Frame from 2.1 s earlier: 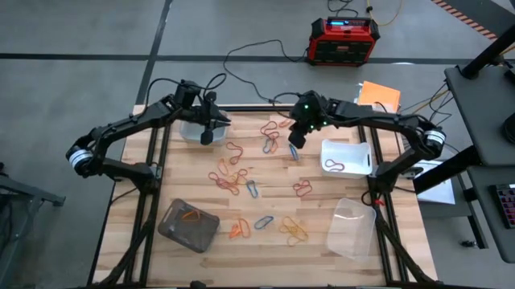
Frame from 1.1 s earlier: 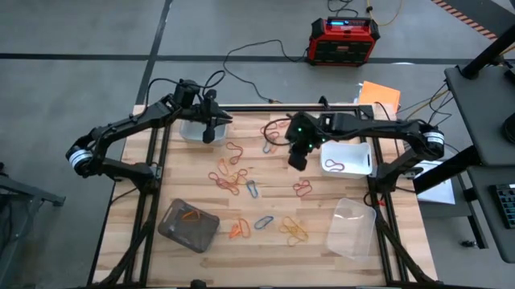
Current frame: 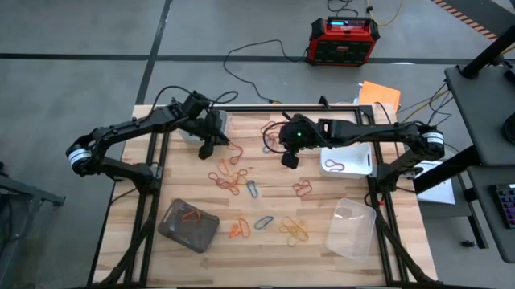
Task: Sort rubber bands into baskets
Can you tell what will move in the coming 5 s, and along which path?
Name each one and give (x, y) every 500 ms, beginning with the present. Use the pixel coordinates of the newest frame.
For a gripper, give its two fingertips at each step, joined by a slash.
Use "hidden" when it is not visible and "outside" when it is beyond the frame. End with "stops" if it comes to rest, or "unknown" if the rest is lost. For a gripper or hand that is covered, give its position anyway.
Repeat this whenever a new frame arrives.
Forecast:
robot's left gripper: (229, 142)/(229, 144) (237, 145)/(237, 147) (231, 135)/(230, 137) (228, 134)/(227, 136) (229, 134)/(229, 136) (230, 133)/(230, 135) (234, 132)/(234, 134) (239, 137)/(239, 139) (242, 151)/(242, 153) (252, 178)/(251, 180) (275, 194)/(274, 196)
robot's right gripper: (279, 142)/(279, 142) (289, 140)/(289, 140) (292, 147)/(292, 147) (289, 148)/(293, 145) (289, 153)/(294, 149) (290, 148)/(290, 147) (296, 186)/(296, 186) (347, 218)/(347, 218) (351, 219)/(355, 215) (320, 204)/(324, 197) (319, 195)/(322, 183)

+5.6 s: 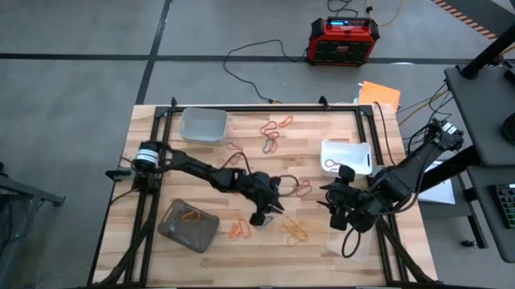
robot's left gripper: (284, 212)/(283, 214) (288, 216)/(288, 218) (287, 214)/(286, 218) (288, 210)/(287, 218) (288, 209)/(287, 217) (290, 213)/(288, 221) (292, 217)/(291, 222) (290, 220)/(290, 220) (291, 214)/(291, 214) (293, 206)/(293, 206) (288, 204)/(288, 204)

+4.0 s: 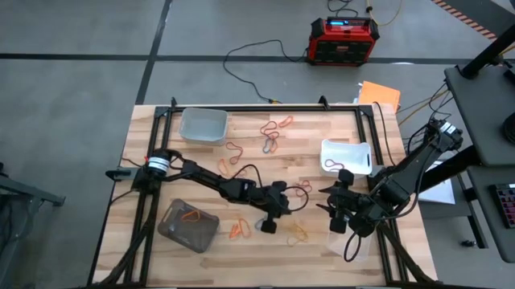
curled yellow rubber band: (293, 226) (292, 225) (291, 224) (290, 222) (290, 222) (290, 222) (288, 221) (279, 215) (268, 207) (262, 203) (262, 203)
long yellow rubber band: (297, 233) (297, 232) (296, 231) (296, 230) (296, 230) (296, 230) (296, 230) (290, 225) (282, 218) (278, 214) (278, 214)
robot's left gripper: (291, 214)/(291, 214) (293, 206)/(293, 206) (288, 204)/(288, 204) (286, 210)/(285, 218) (285, 208)/(284, 220) (285, 208)/(285, 214) (287, 211)/(287, 212) (287, 208)/(287, 208) (270, 188)/(270, 188) (258, 168)/(258, 168) (259, 191)/(259, 191)

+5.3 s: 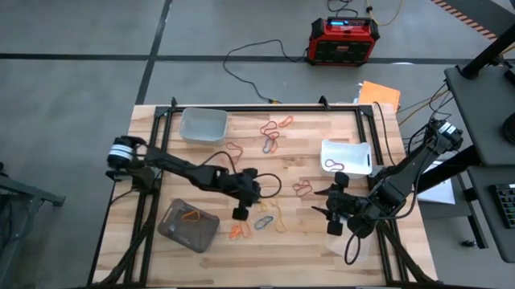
curled yellow rubber band: (262, 203) (262, 203) (262, 203) (262, 203) (262, 204) (262, 204) (262, 204) (261, 205) (263, 205) (269, 197) (261, 169)
robot's left gripper: (262, 198)/(261, 202) (261, 197)/(259, 207) (260, 199)/(259, 207) (261, 203)/(261, 203) (268, 200)/(268, 200) (268, 201)/(267, 202) (265, 199)/(263, 208) (263, 202)/(262, 209) (266, 203)/(266, 203) (272, 195)/(272, 195) (262, 160)/(262, 160)

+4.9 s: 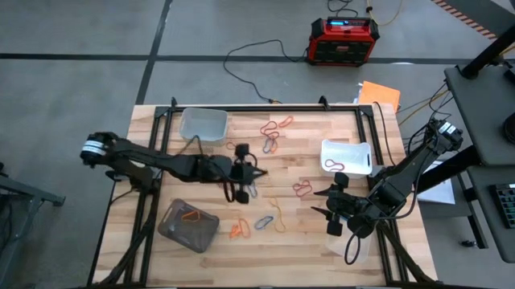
curled yellow rubber band: (266, 177) (239, 140) hidden hidden hidden hidden hidden (204, 135) stops
robot's left gripper: (266, 170)/(266, 170) (239, 131)/(239, 131) (223, 114)/(223, 114) (209, 115)/(209, 115) (209, 120)/(209, 120) (208, 123)/(209, 125) (226, 116)/(226, 121) (227, 104)/(228, 109) (228, 105)/(228, 110) (226, 87)/(227, 90) (225, 84)/(227, 88)
robot's right gripper: (312, 207)/(314, 195) (308, 187)/(313, 177) (300, 148)/(306, 139) (294, 129)/(299, 120) (295, 130)/(300, 121) (295, 130)/(300, 122) (290, 124)/(295, 116) (287, 106)/(291, 97) (289, 103)/(293, 94) (299, 85)/(305, 77) (301, 95)/(306, 87)

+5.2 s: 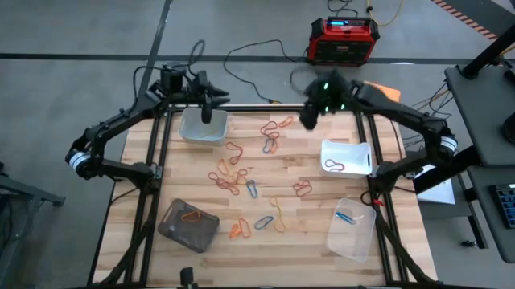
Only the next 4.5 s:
robot's left gripper: (229, 95)/(230, 100) (224, 120)/(223, 125) (223, 124)/(223, 129) (229, 114)/(229, 120) (236, 76)/(237, 80) (244, 85)/(244, 88) (240, 126)/(239, 130) (236, 130)/(236, 134) (236, 134)/(236, 137) (239, 127)/(239, 131)
robot's right gripper: (297, 113)/(302, 105) (292, 135)/(297, 127) (290, 144)/(293, 134) (293, 136)/(298, 126) (290, 108)/(296, 102) (291, 112)/(298, 106) (284, 139)/(288, 130) (281, 128)/(286, 121) (276, 141)/(281, 133) (272, 150)/(276, 142)

